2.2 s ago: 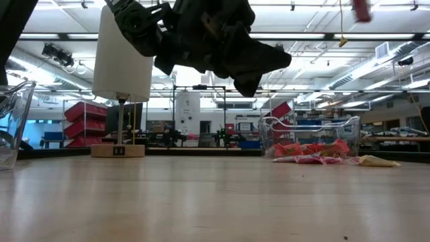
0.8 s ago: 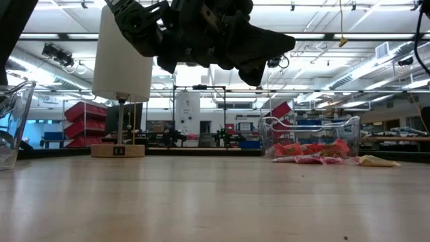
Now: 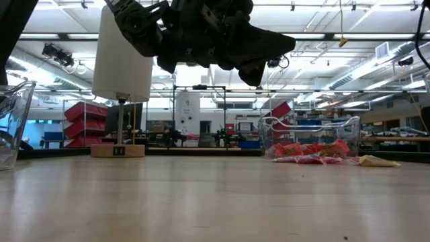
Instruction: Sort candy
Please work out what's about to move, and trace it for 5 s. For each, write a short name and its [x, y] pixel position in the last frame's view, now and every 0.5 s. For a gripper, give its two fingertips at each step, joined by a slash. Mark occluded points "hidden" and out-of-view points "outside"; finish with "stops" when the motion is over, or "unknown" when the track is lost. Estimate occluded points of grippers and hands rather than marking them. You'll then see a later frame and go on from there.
robot's left gripper: [293, 42]/[293, 41] [293, 42]/[293, 41] [293, 43]/[293, 43] [293, 43]/[293, 43] [292, 73]/[292, 73] [280, 96]/[280, 95] [262, 59]/[262, 59] [225, 41]/[225, 41] [202, 19]/[202, 18] [180, 29]/[180, 28] [179, 27]/[179, 27]
robot's right gripper: outside outside outside outside outside [384, 37]/[384, 37] [346, 65]/[346, 65] [335, 101]/[335, 101] [346, 132]/[346, 132] [363, 148]/[363, 148] [352, 162]/[352, 162]

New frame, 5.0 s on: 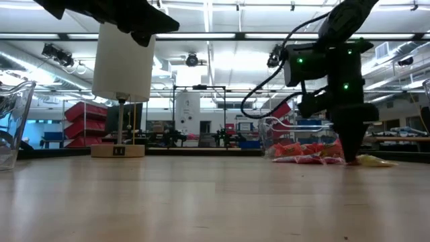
yellow wrapped candy: [374, 161] [376, 161] [376, 161] [376, 161] [376, 161] [378, 162] [382, 163] [388, 163] [390, 163] [395, 163] [403, 164]
robot's left gripper: [179, 27]/[179, 27] [179, 27]/[179, 27] [178, 30]/[177, 30] [177, 32]/[177, 31] [175, 35]/[175, 35] [176, 34]/[176, 34] [175, 36]/[175, 36] stops
robot's right gripper: [352, 162]/[352, 162] [323, 146]/[323, 146] [365, 147]/[365, 147] [366, 148]/[366, 148] [367, 158]/[367, 158] [358, 151]/[358, 151] [381, 156]/[381, 156] [344, 158]/[344, 158] [387, 151]/[387, 151] [386, 159]/[386, 159] [388, 155]/[388, 155]

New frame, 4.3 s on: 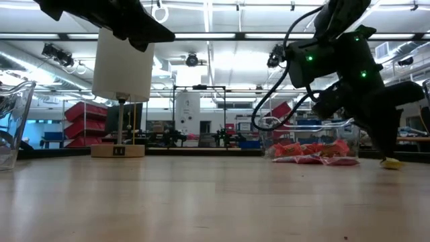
yellow wrapped candy: [392, 163] [400, 164] [408, 164] stops
pink-red wrapped candy: [340, 161] [340, 161] [340, 161] [340, 161] [340, 161] [340, 161] [340, 161] [341, 161] [342, 161] [337, 139] [357, 81]
robot's right gripper: [392, 157]/[392, 157] [389, 163]/[389, 163] [412, 159]/[412, 159] [395, 165]/[395, 165] [378, 145]/[378, 145] [345, 150]/[343, 150] [346, 160]/[337, 156] [346, 166]/[340, 163] [345, 166]/[345, 165] [339, 144]/[339, 144] [347, 85]/[346, 86]

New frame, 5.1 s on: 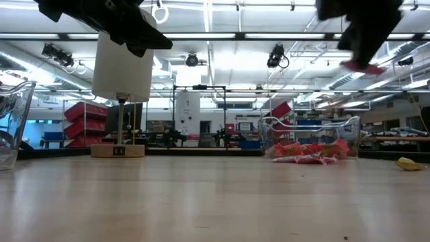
robot's left gripper: [171, 46]/[171, 46] [171, 45]/[171, 45] [177, 41]/[177, 41] [181, 38]/[181, 38] [181, 37]/[181, 37] [197, 18]/[197, 18] [265, 36]/[265, 36] [322, 82]/[322, 82] [360, 108]/[361, 108] [369, 116]/[369, 116] [375, 134]/[375, 134]
robot's right gripper: [360, 71]/[359, 72] outside outside outside outside outside outside [407, 39]/[407, 39] [404, 50]/[404, 50] [398, 50]/[398, 50] [385, 58]/[385, 58]

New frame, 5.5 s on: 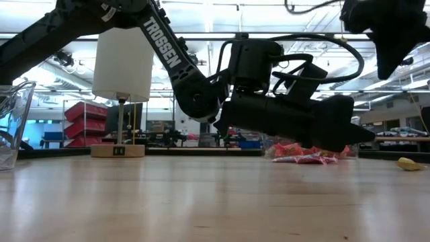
yellow wrapped candy: [408, 164] [408, 164] [408, 164] [408, 164] [409, 164] [408, 164] [385, 163] [363, 163] [353, 163] stops
robot's left gripper: [375, 135]/[375, 135] [356, 131]/[357, 131] [349, 133]/[349, 133] [344, 132]/[344, 132] [343, 134]/[344, 134] [342, 136]/[342, 136] [342, 136]/[342, 136] [338, 134]/[340, 135] [335, 140]/[348, 144] [331, 148]/[344, 153] [330, 156]/[343, 160]
robot's right gripper: [384, 78]/[384, 78] [391, 114]/[391, 114] [416, 141]/[416, 141] [398, 144]/[398, 144] [419, 162]/[419, 162] outside [371, 160]/[371, 160] [335, 131]/[335, 131] [335, 104]/[335, 104] [320, 95]/[320, 95] [315, 89]/[315, 89]

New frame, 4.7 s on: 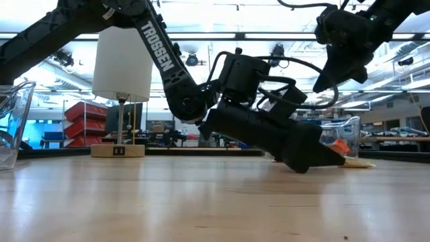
yellow wrapped candy: [353, 163] [353, 163] [353, 163] [353, 163] [351, 162] [344, 160] [343, 155] [337, 147] [326, 136] [315, 126] [313, 126]
robot's left gripper: [332, 156]/[344, 160] [334, 158]/[346, 162] [332, 159]/[344, 162] [333, 159]/[343, 162] [335, 160]/[340, 161] [336, 164]/[336, 164] [339, 154]/[339, 154] [331, 131]/[331, 131] [314, 117]/[314, 117] [314, 106]/[314, 106] [313, 103]/[313, 103]
robot's right gripper: [315, 91]/[315, 91] [314, 86]/[314, 86] [313, 94]/[313, 94] [313, 98]/[313, 98] [313, 98]/[313, 98] [313, 98]/[313, 98] [313, 98]/[313, 98] [317, 77]/[317, 77] [325, 93]/[325, 94] [330, 117]/[328, 118] [317, 125]/[317, 126]

